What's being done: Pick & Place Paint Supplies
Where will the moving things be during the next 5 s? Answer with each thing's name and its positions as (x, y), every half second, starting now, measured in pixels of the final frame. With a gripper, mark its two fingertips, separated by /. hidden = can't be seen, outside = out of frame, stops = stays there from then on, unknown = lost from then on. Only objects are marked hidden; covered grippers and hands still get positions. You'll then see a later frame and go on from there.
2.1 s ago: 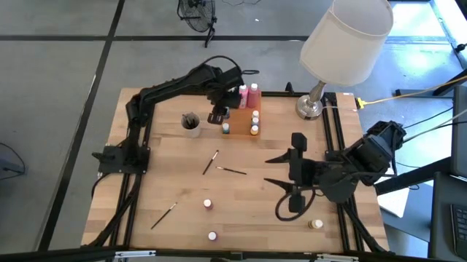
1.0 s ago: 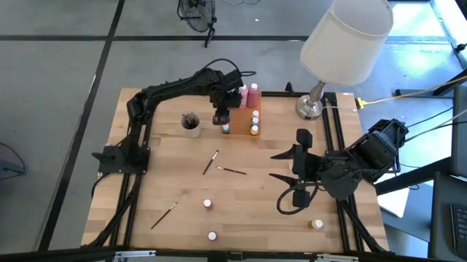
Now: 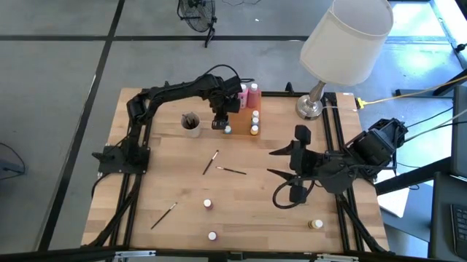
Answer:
robot's left gripper: (226, 118)/(225, 123) (226, 118)/(225, 123) (228, 117)/(228, 122) (228, 121)/(228, 126) (228, 121)/(228, 126) (226, 122)/(226, 128) (226, 122)/(226, 128) (225, 122)/(225, 129) (229, 120)/(228, 127) (225, 117)/(225, 123) (223, 104)/(223, 112)

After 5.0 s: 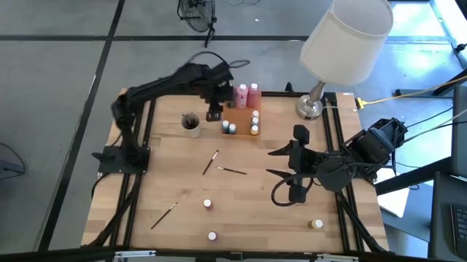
robot's left gripper: (223, 104)/(223, 112) (206, 96)/(209, 103) (183, 120)/(188, 126) (180, 149)/(185, 156) (178, 183)/(182, 190) (186, 193)/(189, 201) (185, 191)/(188, 199) (160, 177)/(163, 185) (169, 187)/(173, 193) (168, 197)/(172, 203) (171, 197)/(174, 203)
robot's right gripper: (267, 170)/(269, 154) (267, 172)/(268, 156) (265, 177)/(265, 161) (262, 186)/(261, 171) (256, 205)/(253, 189) (260, 217)/(256, 201) (258, 216)/(254, 200) (235, 194)/(234, 179) (232, 213)/(230, 197) (232, 213)/(229, 197) (229, 208)/(227, 192)

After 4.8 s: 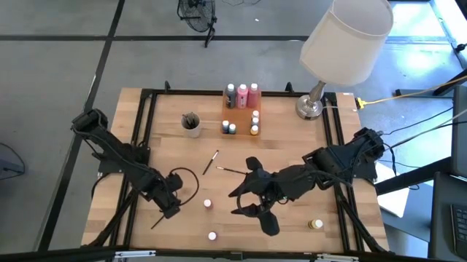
robot's left gripper: (167, 196)/(171, 202) (171, 196)/(175, 201) (174, 203)/(177, 209) (176, 198)/(179, 204) (175, 200)/(178, 206) (175, 200)/(178, 206) (173, 200)/(176, 206) (174, 200)/(176, 203) (175, 201)/(175, 201) (177, 202)/(177, 202) (179, 202)/(179, 202)
robot's right gripper: (231, 211)/(229, 196) (228, 207)/(227, 192) (232, 212)/(229, 196) (235, 219)/(232, 203) (236, 221)/(233, 205) (236, 221)/(233, 205) (237, 222)/(233, 206) (237, 222)/(233, 206) (238, 221)/(234, 206) (239, 221)/(235, 206) (243, 227)/(238, 211)

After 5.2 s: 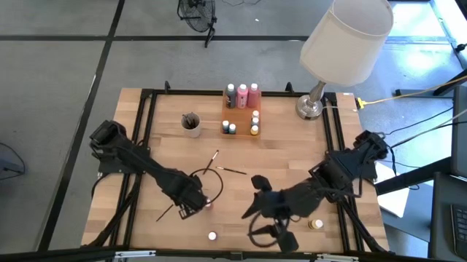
thin black paintbrush: (169, 208) (187, 180) (192, 149) (191, 128) (189, 114) (190, 114) (192, 117) (191, 118) hidden hidden hidden
robot's left gripper: (181, 198)/(181, 198) (190, 173)/(190, 173) (202, 140)/(202, 141) (196, 104)/(196, 104) (191, 89)/(191, 89) (191, 94)/(191, 94) (189, 101)/(189, 101) (190, 103)/(190, 103) (195, 112)/(195, 112) (194, 112)/(194, 112) (191, 111)/(194, 114)
robot's right gripper: (248, 235)/(242, 219) (266, 257)/(258, 241) (275, 259)/(268, 247) (269, 230)/(265, 218) (269, 213)/(265, 201) (271, 213)/(267, 201) (269, 209)/(265, 198) (263, 203)/(260, 192) (261, 200)/(258, 189) stops

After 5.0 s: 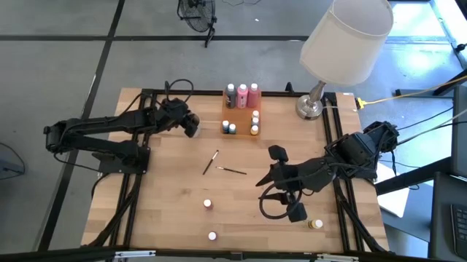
robot's left gripper: (191, 111)/(194, 114) (188, 103)/(193, 107) (195, 123)/(197, 127) (195, 140)/(195, 144) (196, 151)/(196, 155) (185, 185)/(181, 191) (182, 205)/(175, 214) (205, 201)/(201, 211) (205, 205)/(199, 218) (207, 202)/(201, 218) (208, 185)/(199, 196)
robot's right gripper: (260, 199)/(257, 187) (259, 199)/(256, 187) (262, 203)/(259, 192) (289, 201)/(292, 190) (296, 219)/(305, 204) (273, 221)/(282, 209) (265, 222)/(274, 210) stops

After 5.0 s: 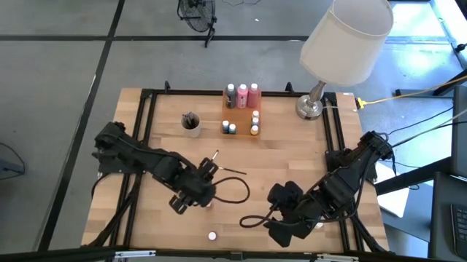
robot's left gripper: (208, 185)/(199, 196) (209, 199)/(199, 207) (210, 199)/(200, 207) (212, 201)/(202, 208) (212, 201)/(203, 208) (213, 201)/(203, 208) (211, 200)/(202, 207) (212, 201)/(203, 207) stops

